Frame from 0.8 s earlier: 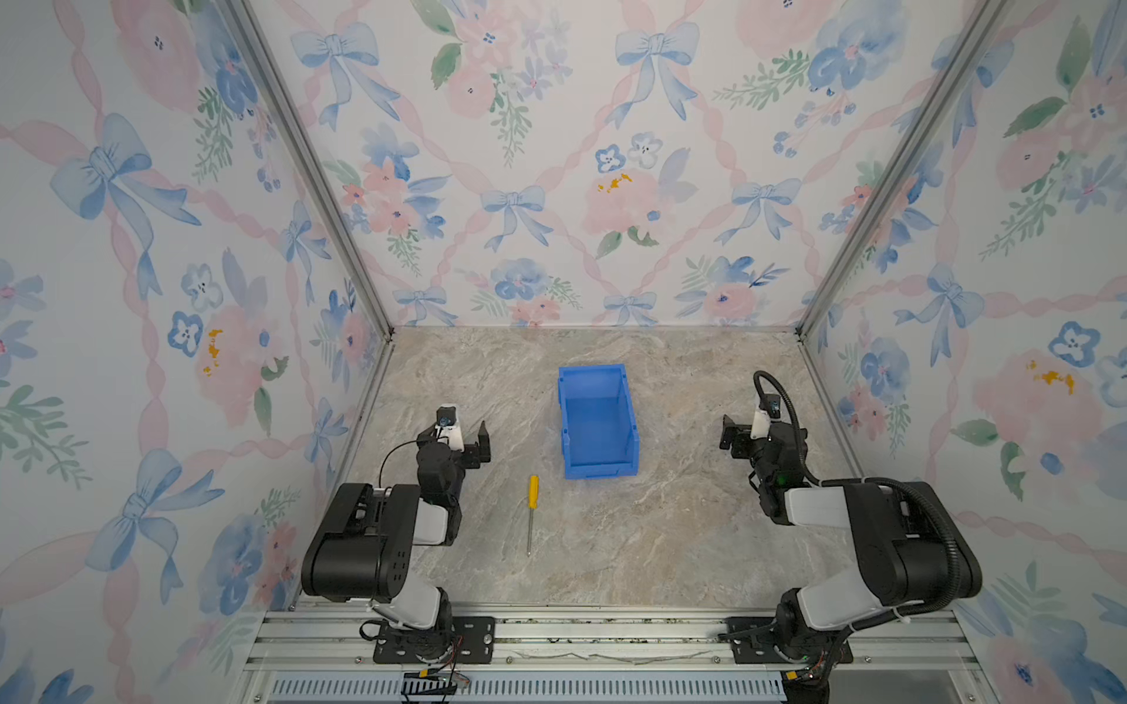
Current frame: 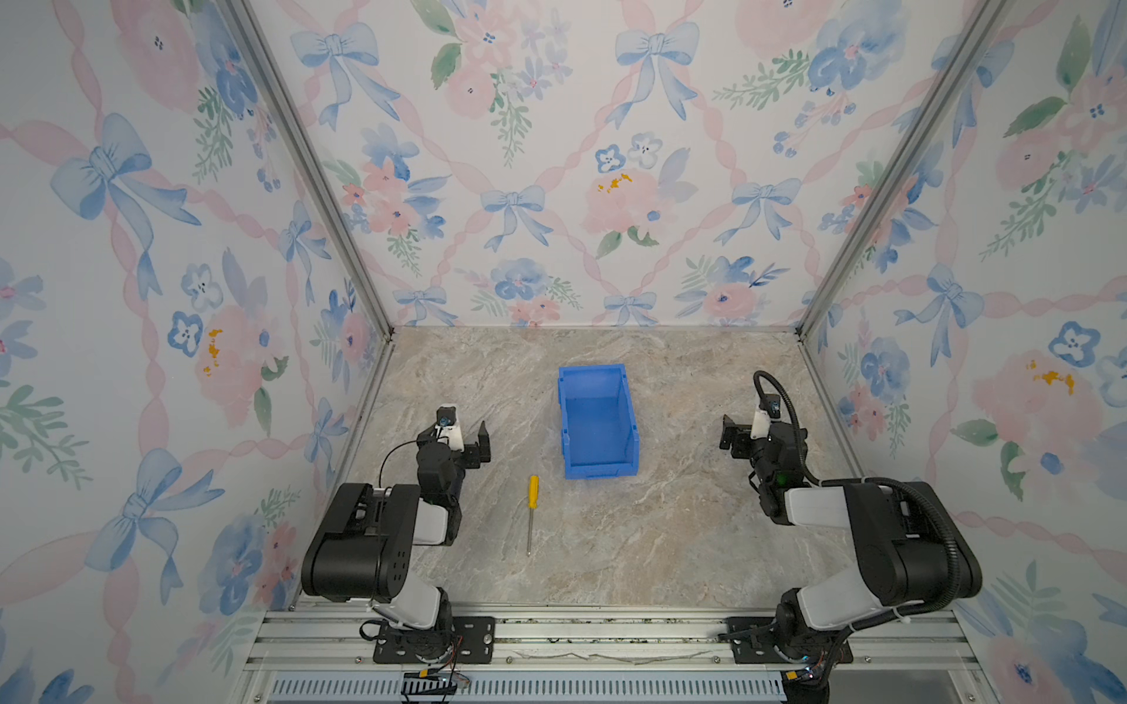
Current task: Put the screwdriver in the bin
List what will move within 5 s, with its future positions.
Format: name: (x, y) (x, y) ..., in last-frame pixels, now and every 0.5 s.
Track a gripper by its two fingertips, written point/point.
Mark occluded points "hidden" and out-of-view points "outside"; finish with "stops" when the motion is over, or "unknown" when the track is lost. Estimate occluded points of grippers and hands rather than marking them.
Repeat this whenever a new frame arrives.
left gripper: (435, 424)/(482, 421) (432, 423)/(481, 420) (430, 423)/(479, 419) (448, 425)/(489, 424) (472, 429)/(501, 431) (495, 432)/(513, 437) (513, 459)/(533, 461) (522, 484)/(543, 484) (525, 489)/(544, 489) (527, 485)/(543, 485) (530, 480)/(542, 480)
right gripper: (726, 417)/(775, 419) (727, 419)/(776, 421) (729, 420)/(778, 424) (713, 414)/(761, 416) (692, 406)/(739, 405) (671, 398)/(717, 395) (635, 416)/(671, 408) (622, 432)/(649, 421) (635, 436)/(654, 423) (654, 436)/(664, 422) (673, 436)/(674, 421)

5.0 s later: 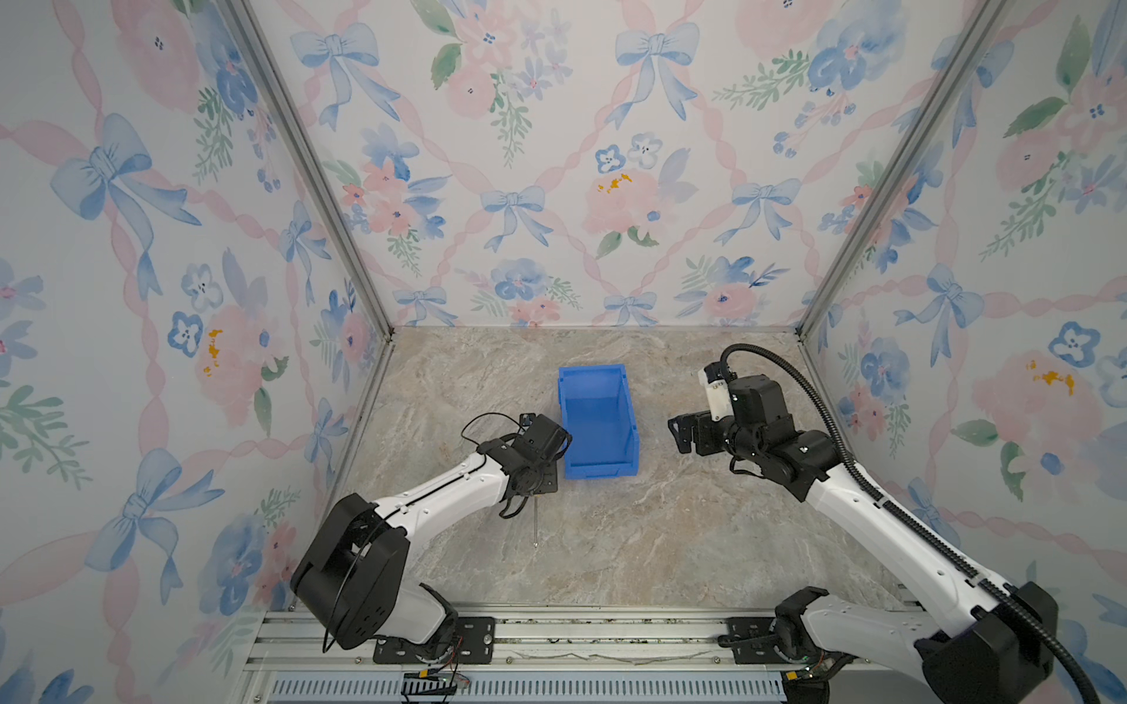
yellow-handled screwdriver: (535, 505) (570, 460) (597, 425) (599, 427) stops
left gripper: (530, 480)/(542, 480) (564, 435)/(577, 435) (592, 399)/(604, 399) (593, 404)/(606, 404) (593, 411)/(605, 411) (590, 417)/(602, 417) (587, 419)/(603, 419) (588, 413)/(611, 414) (545, 422)/(574, 424) (473, 445)/(513, 444) (439, 461)/(490, 458)
right gripper: (673, 436)/(674, 421) (680, 439)/(679, 423) (685, 442)/(683, 424) (685, 442)/(683, 424) (685, 442)/(683, 425) (686, 444)/(684, 426) (688, 444)/(686, 426) (695, 444)/(694, 425) (718, 447)/(722, 428) (749, 470)/(762, 450) (761, 475)/(794, 468)

